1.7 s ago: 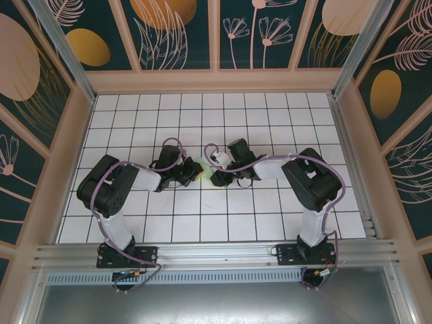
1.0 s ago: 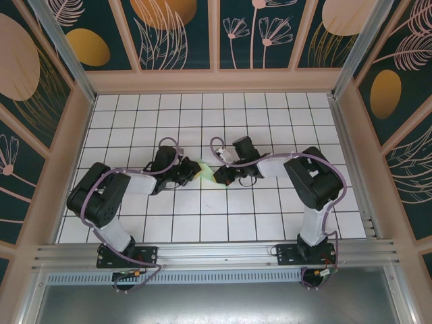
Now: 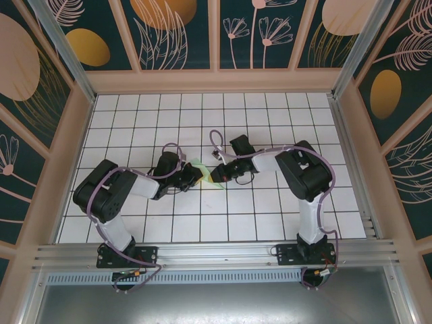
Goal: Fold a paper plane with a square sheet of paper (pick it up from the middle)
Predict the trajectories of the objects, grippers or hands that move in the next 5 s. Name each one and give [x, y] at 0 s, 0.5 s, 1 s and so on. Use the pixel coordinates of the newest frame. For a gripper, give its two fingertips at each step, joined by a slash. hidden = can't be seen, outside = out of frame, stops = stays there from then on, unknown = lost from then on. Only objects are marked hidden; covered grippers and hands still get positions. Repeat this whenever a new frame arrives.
robot's right gripper: [210, 180]/[210, 180] [210, 180]/[210, 180] [211, 182]/[213, 181] [212, 182]/[214, 182] [214, 174]/[216, 174] [208, 181]/[209, 181] [210, 182]/[210, 182] [211, 182]/[211, 182] [215, 184]/[215, 184] [216, 185]/[216, 184] [219, 186]/[219, 186]

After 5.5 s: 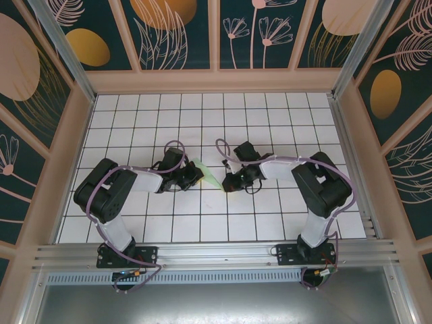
robot's left gripper: [202, 176]/[202, 176] [202, 176]/[202, 176] [202, 176]/[202, 175] [200, 168]/[202, 167] [207, 172]/[208, 171] [204, 172]/[204, 172] [192, 170]/[193, 169] [180, 167]/[181, 166] [199, 163]/[199, 163] [204, 166]/[205, 166] [206, 168]/[206, 168]
robot's right gripper: [224, 190]/[225, 190] [218, 181]/[218, 181] [213, 183]/[214, 183] [213, 183]/[214, 183] [213, 183]/[214, 183] [214, 183]/[214, 183] [214, 184]/[214, 183] [214, 183]/[214, 183] [213, 183]/[214, 183] [211, 178]/[211, 178] [210, 177]/[210, 177]

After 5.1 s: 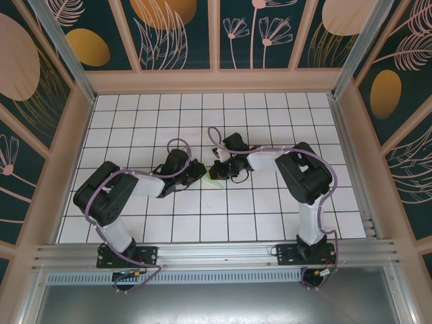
green paper plane: [202, 171] [202, 171] [202, 171] [202, 171] [202, 171] [202, 171] [202, 171] [202, 171] [202, 171] [202, 171] [212, 160]
robot's left gripper: [205, 170]/[206, 169] [202, 171]/[203, 171] [195, 168]/[196, 168] [180, 164]/[180, 164] [170, 163]/[172, 161] [174, 167]/[184, 159] [194, 169]/[208, 159] [194, 177]/[204, 169] [192, 178]/[201, 169] [191, 181]/[196, 175] [198, 167]/[199, 167]
robot's right gripper: [210, 178]/[210, 178] [210, 178]/[210, 178] [210, 178]/[211, 178] [210, 178]/[211, 178] [208, 177]/[211, 177] [218, 151]/[230, 151] [235, 151]/[248, 154] [236, 152]/[249, 155] [236, 154]/[248, 157] stops

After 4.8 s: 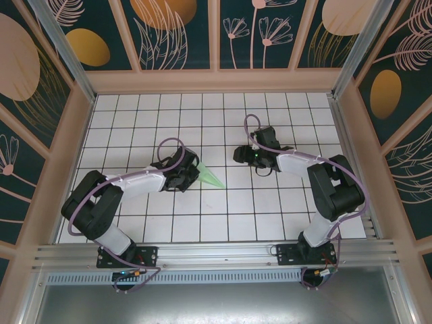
green paper plane: [203, 171] [226, 142] [227, 161] [223, 167] stops
robot's left gripper: [194, 177]/[194, 176] [217, 145]/[217, 145] [220, 161]/[220, 161] [214, 169]/[215, 169] stops
robot's right gripper: [236, 156]/[249, 159] [251, 144]/[263, 150] [246, 153]/[255, 157] [226, 169]/[234, 169] [224, 170]/[230, 169] [224, 173]/[233, 173] [222, 176]/[231, 174] [221, 177]/[231, 175] [226, 173]/[231, 173] [222, 173]/[231, 171] [222, 178]/[230, 176]

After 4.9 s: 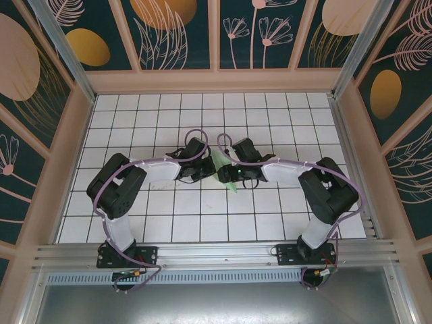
green paper plane: [223, 169] [223, 169] [222, 167] [232, 141] [232, 134] [232, 130] stops
robot's left gripper: [212, 171]/[213, 171] [212, 171]/[213, 171] [207, 170]/[216, 166] [178, 166]/[195, 156] [175, 168]/[194, 158] [175, 168]/[194, 157] [162, 156]/[183, 147] [119, 146]/[142, 135] [100, 161]/[123, 149] [108, 153]/[132, 146] [111, 151]/[135, 145]
robot's right gripper: [220, 176]/[230, 174] [224, 177]/[231, 176] [227, 173]/[228, 172] [233, 144]/[234, 144] [235, 137]/[238, 137] [233, 137]/[237, 137] [227, 126]/[240, 127] [272, 103]/[295, 111] [306, 143]/[328, 154] [297, 143]/[319, 150] [293, 145]/[316, 150]

